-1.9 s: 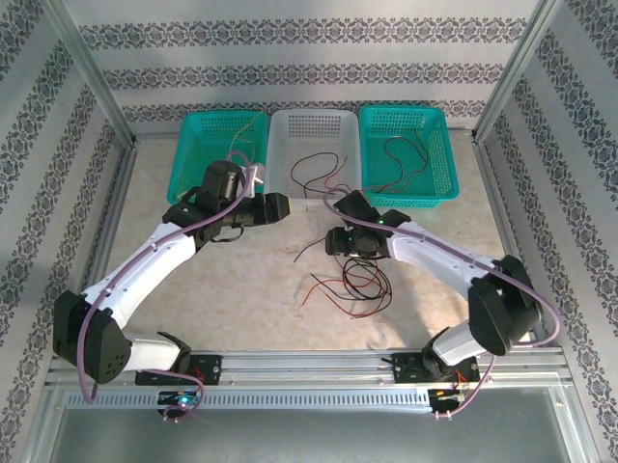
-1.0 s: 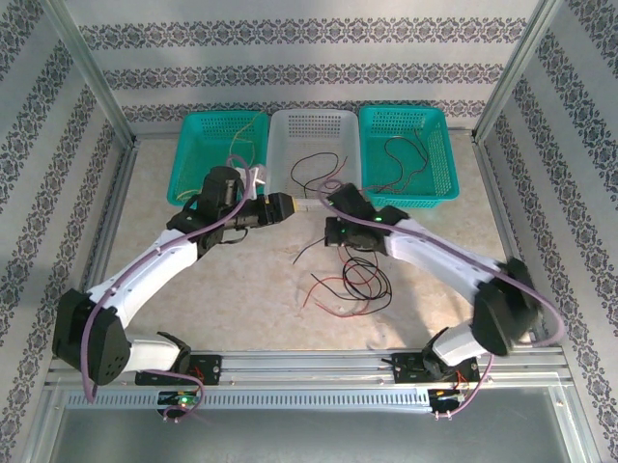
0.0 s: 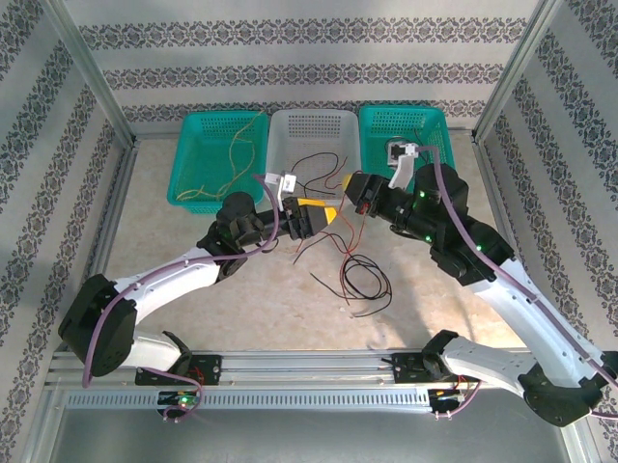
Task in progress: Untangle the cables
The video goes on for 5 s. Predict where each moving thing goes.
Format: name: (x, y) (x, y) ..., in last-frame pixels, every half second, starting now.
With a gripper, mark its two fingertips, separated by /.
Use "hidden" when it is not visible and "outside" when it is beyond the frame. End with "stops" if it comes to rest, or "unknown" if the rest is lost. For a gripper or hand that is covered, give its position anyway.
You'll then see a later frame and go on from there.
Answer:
red cable: (335, 231) (334, 227) (333, 222) (332, 223) (333, 222) (333, 220) (334, 217) (332, 224) (323, 220) (326, 210) (319, 198)
red cable: (349, 255) (347, 250) (346, 246) (345, 247) (340, 247) (331, 248) (323, 249) (341, 289) (348, 302) stops
robot's left gripper: (325, 204)/(335, 211) (328, 208)/(338, 214) (326, 185)/(336, 199) (334, 198)/(337, 202) (331, 194)/(331, 194) (329, 188)/(329, 188) (328, 196)/(328, 196) (327, 197)/(327, 197) (312, 179)/(312, 179) (314, 165)/(314, 165) (308, 157)/(309, 156)
robot's right gripper: (345, 179)/(345, 179) (344, 169)/(344, 169) (338, 172)/(338, 172) (336, 172)/(336, 172) (344, 185)/(361, 191) (336, 217)/(357, 222) (332, 208)/(351, 213) (331, 210)/(349, 214) (355, 241)/(375, 247) (314, 209)/(337, 203) (327, 181)/(327, 180)

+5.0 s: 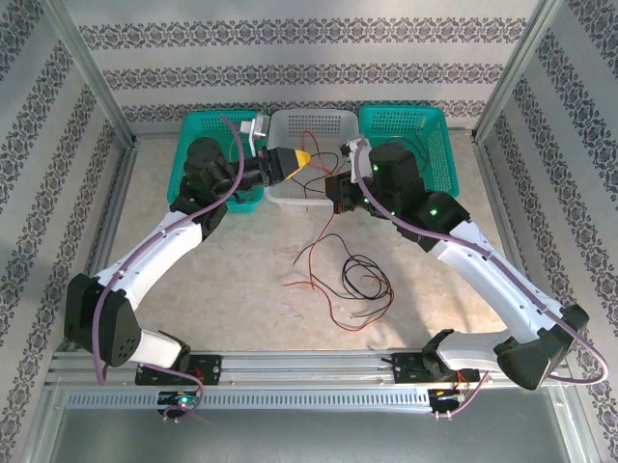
red cable: (319, 198) (379, 159) (387, 159) (395, 159) stops
robot's left gripper: (308, 157)/(309, 157) (275, 175)/(286, 171) (260, 210)/(275, 206) (255, 232)/(270, 227) (255, 239)/(269, 233) (257, 239)/(271, 234) (258, 240)/(272, 234) (259, 239)/(273, 233) (261, 241)/(275, 235) stops
robot's right gripper: (326, 181)/(327, 181) (394, 117)/(395, 117) (350, 141)/(372, 140) (325, 175)/(342, 168) (333, 187)/(348, 178) (342, 184)/(348, 179) (339, 166)/(339, 166) (330, 183)/(344, 173) (334, 190)/(345, 181) (339, 178)/(340, 177) (371, 130)/(371, 130)

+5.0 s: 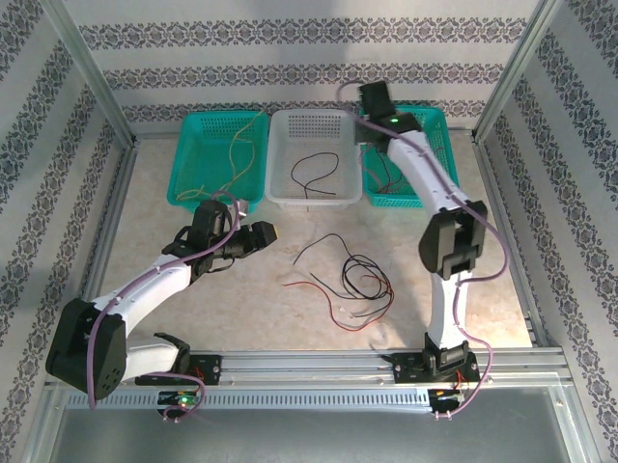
black cable: (334, 268) (334, 268) (334, 268) (334, 268) (331, 267) (334, 246) (337, 216) (331, 208) (321, 197) (311, 128) (326, 159)
robot's left gripper: (264, 241)/(277, 234) (269, 240)/(282, 234) (272, 241)/(288, 235) (276, 253)/(292, 250) (274, 249)/(289, 246) (287, 226)/(301, 223) (326, 192)/(336, 196) (336, 194)/(338, 195) (336, 186)/(336, 186) (323, 109)/(323, 109) (321, 117)/(334, 116)
robot's right gripper: (373, 130)/(373, 130) (386, 168)/(387, 168) (382, 144)/(399, 149) (342, 221)/(368, 219) (336, 251)/(350, 249) (340, 210)/(341, 210) (338, 176)/(338, 176) (340, 153)/(340, 154) (362, 144)/(374, 156) (399, 217)/(414, 228) (399, 237)/(415, 248)

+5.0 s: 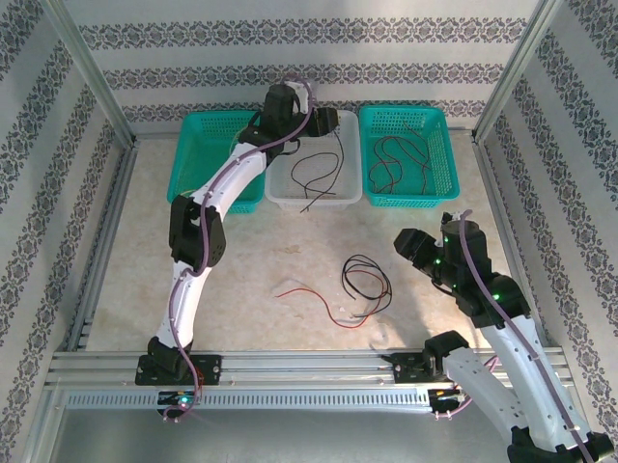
red cable: (342, 302) (342, 302) (342, 302) (340, 297) (334, 274) (334, 253) (334, 237) (335, 230) (332, 233) (325, 246) (326, 243)
long black cable: (367, 283) (367, 283) (367, 283) (366, 280) (358, 266) (345, 248) (338, 235) (339, 230) (340, 235) (340, 252) (340, 265)
robot's left gripper: (321, 117)/(334, 116) (308, 137)/(324, 136) (285, 171)/(297, 171) (277, 211)/(288, 211) (295, 221)/(307, 221) (312, 220)/(325, 222) (320, 215)/(329, 219) (341, 245)/(348, 255) (342, 262)/(349, 272) (346, 262)/(346, 262) (347, 252)/(347, 252)
robot's right gripper: (399, 237)/(415, 248) (398, 241)/(415, 252) (381, 280)/(397, 286) (378, 282)/(386, 284) (369, 248)/(370, 248) (360, 215)/(360, 215) (359, 212)/(359, 212) (362, 205)/(363, 205) (363, 200)/(363, 201) (356, 199)/(376, 205) (349, 204)/(364, 207)

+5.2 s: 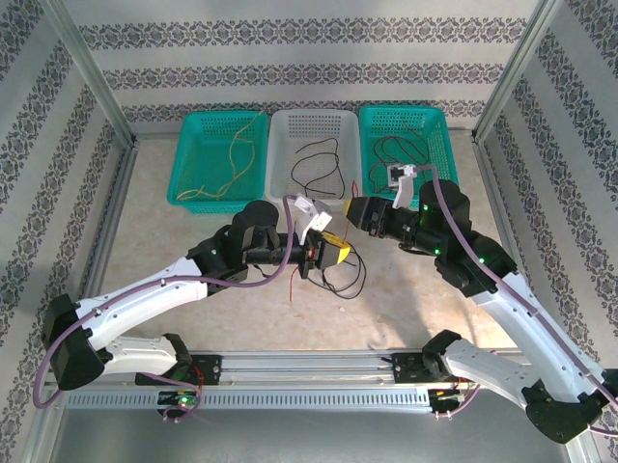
red cable: (326, 241) (344, 226) (373, 186) (404, 148) (409, 160) stops
long black cable: (340, 271) (340, 271) (340, 271) (340, 271) (340, 271) (340, 271) (341, 271) (341, 262) (334, 237) (328, 213) (326, 195)
robot's left gripper: (348, 249)/(348, 249) (349, 243)/(350, 244) (325, 218)/(345, 242) (292, 216)/(322, 231) (277, 212)/(310, 221) (277, 219)/(305, 223) (270, 219)/(294, 218) (274, 219)/(297, 219) (295, 211)/(313, 215) (305, 220)/(322, 227) (325, 222)/(332, 227)
robot's right gripper: (344, 204)/(353, 206) (347, 203)/(347, 203) (389, 136)/(390, 136) (419, 91)/(426, 95) (393, 148)/(411, 154) (339, 272)/(357, 269) (329, 286)/(336, 284) (322, 261)/(322, 261) (318, 214)/(318, 214) (323, 188)/(324, 188) (326, 183)/(326, 183)

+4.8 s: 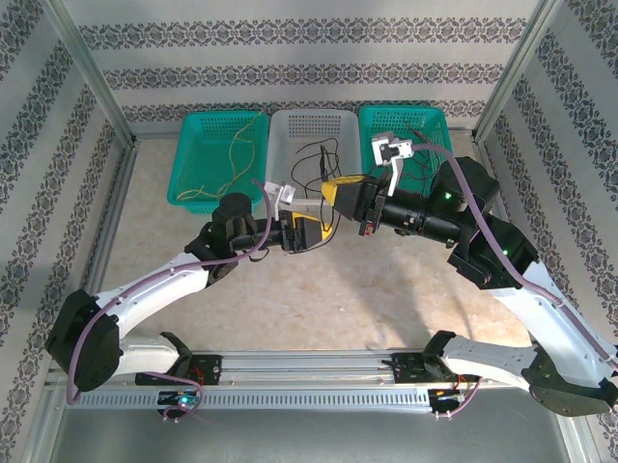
long black cable: (323, 198) (331, 191) (332, 194) (324, 213) (295, 218) (320, 212) (326, 249) (318, 270) (318, 270) (318, 267) (318, 258)
robot's left gripper: (318, 222)/(330, 228) (327, 233)/(332, 237) (329, 239)/(329, 239) (273, 211)/(273, 211) (259, 170)/(259, 170) (275, 162)/(275, 162) (258, 125)/(258, 125) (277, 102)/(277, 102) (278, 219)/(301, 224) (271, 250)/(290, 253) (279, 253)/(279, 253)
robot's right gripper: (323, 187)/(324, 186) (330, 176)/(330, 176) (346, 168)/(346, 168) (347, 218)/(356, 220) (357, 249)/(378, 255) (329, 222)/(349, 222) (329, 255)/(335, 256) (338, 273)/(343, 274) (343, 255)/(356, 259) (334, 278)/(348, 279) (337, 268)/(349, 270)

